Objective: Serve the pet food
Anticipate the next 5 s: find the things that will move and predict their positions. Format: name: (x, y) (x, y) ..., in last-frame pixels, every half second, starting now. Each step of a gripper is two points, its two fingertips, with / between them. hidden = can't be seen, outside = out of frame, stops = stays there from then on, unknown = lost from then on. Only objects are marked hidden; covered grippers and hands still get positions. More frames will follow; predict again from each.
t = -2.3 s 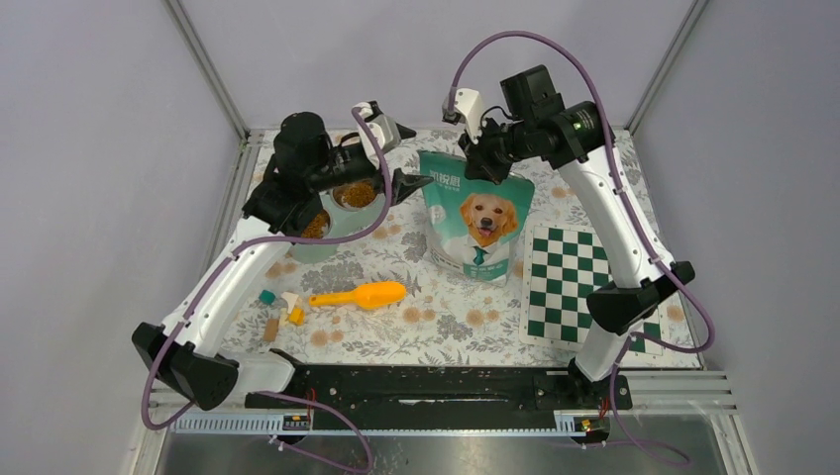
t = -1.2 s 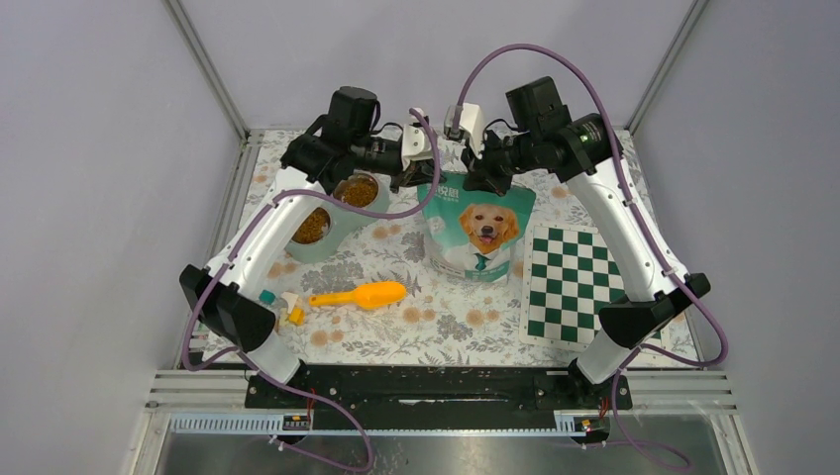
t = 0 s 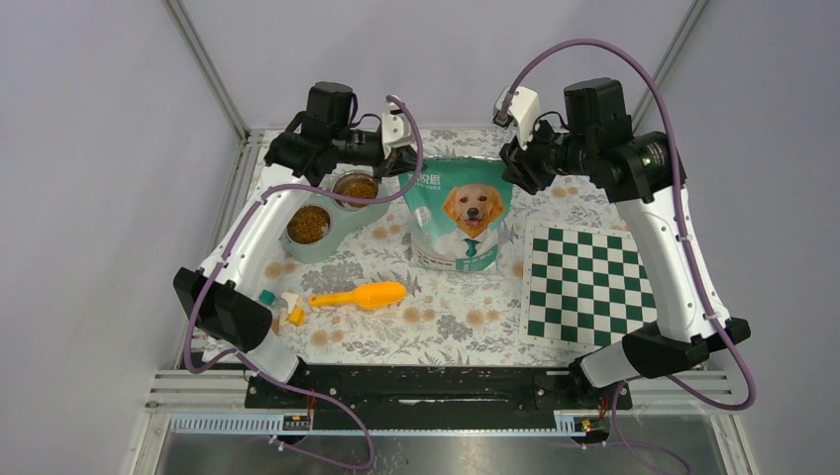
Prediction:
teal dog food bag: (457, 214) (457, 214) (457, 214) (457, 215) (457, 216) (457, 217) (456, 217) (453, 217) (452, 214) (454, 212) (476, 210)
robot's left gripper: (427, 165)/(427, 166) (427, 165)/(427, 166) (427, 165)/(427, 166) (432, 149)/(434, 172) (479, 155)/(479, 188) (491, 166)/(492, 181) (484, 166)/(484, 167) (466, 160)/(466, 160) (437, 152)/(437, 153) (406, 146)/(406, 147) (322, 142)/(322, 142)
robot's right gripper: (503, 176)/(512, 161) (489, 172)/(497, 157) (492, 185)/(503, 162) (500, 180)/(500, 180) (499, 180)/(499, 180) (499, 182)/(499, 182) (499, 173)/(499, 173) (492, 165)/(492, 165) (484, 157)/(484, 157) (492, 157)/(492, 157) (519, 180)/(519, 180)

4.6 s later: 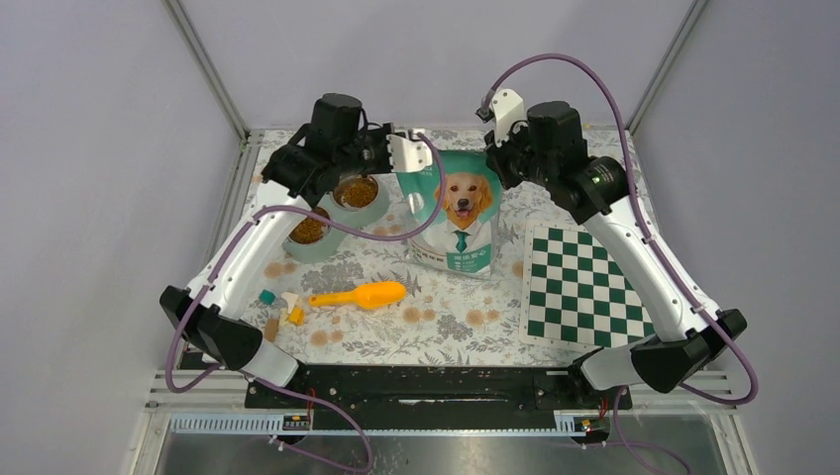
teal dog food bag: (454, 211) (484, 210) (485, 213) (485, 215) (486, 217) (487, 219) (487, 217) (487, 212) (500, 206) stops
robot's left gripper: (392, 146)/(392, 146) (341, 134)/(349, 150) (426, 115)/(437, 162) (474, 122)/(477, 171) (494, 149)/(492, 175) (483, 164)/(483, 165) (474, 153)/(474, 153) (440, 137)/(440, 138) (324, 87)/(336, 103) (323, 90)/(359, 107) (310, 108)/(350, 121)
robot's right gripper: (494, 160)/(494, 160) (514, 186)/(514, 186) (496, 171)/(510, 155) (502, 178)/(502, 178) (498, 180)/(498, 180) (501, 177)/(501, 177) (507, 165)/(507, 165) (506, 163)/(506, 163) (506, 166)/(513, 161) (482, 143)/(506, 130) (498, 150)/(498, 150)

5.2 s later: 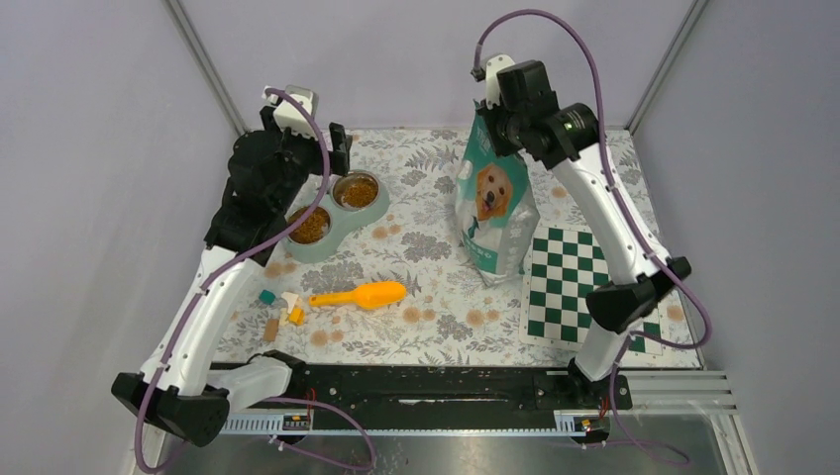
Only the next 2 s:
teal dog food bag: (495, 199) (482, 167) (480, 158) stops
robot's left gripper: (310, 126)/(350, 136) (299, 174)/(342, 171) (306, 220)/(345, 209) (286, 218)/(324, 211) (262, 240)/(301, 234)
robot's right gripper: (497, 138)/(497, 138) (491, 107)/(495, 106) (502, 76)/(538, 69) (611, 167)/(645, 173) (654, 237)/(700, 254)

